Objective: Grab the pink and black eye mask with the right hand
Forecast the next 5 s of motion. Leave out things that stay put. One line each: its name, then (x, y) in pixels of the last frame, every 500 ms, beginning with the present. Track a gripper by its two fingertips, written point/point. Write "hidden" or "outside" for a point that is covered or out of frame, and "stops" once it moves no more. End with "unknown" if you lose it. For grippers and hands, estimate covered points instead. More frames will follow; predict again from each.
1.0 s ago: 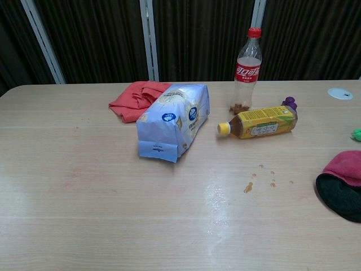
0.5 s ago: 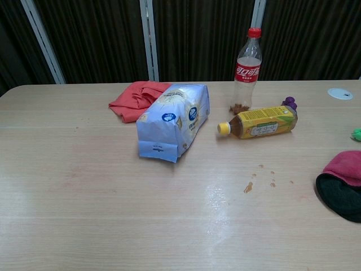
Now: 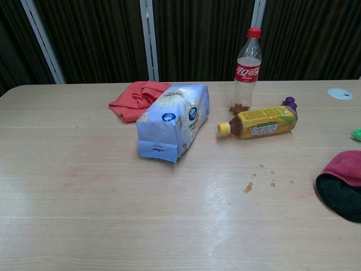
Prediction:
pink and black eye mask: (346, 186) (346, 186) (346, 186) (346, 186) (347, 186) (347, 179) (322, 179) (275, 193) (256, 184) (301, 168) (298, 176)
right gripper: outside outside (336, 135)/(360, 206) (330, 153)/(353, 220) (337, 143)/(354, 205) (351, 161)/(350, 189) (324, 166)/(314, 181) (271, 181)/(260, 196) (251, 174)/(242, 186) (293, 158)/(285, 169) (290, 166)/(283, 178)

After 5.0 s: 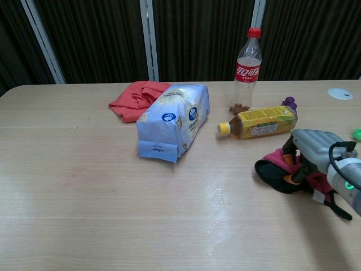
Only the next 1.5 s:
pink and black eye mask: (298, 176) (252, 185) (319, 164) (330, 160)
right gripper: (290, 166)/(283, 178) (245, 176)/(237, 189) (312, 154)/(305, 165) (331, 119)/(339, 155)

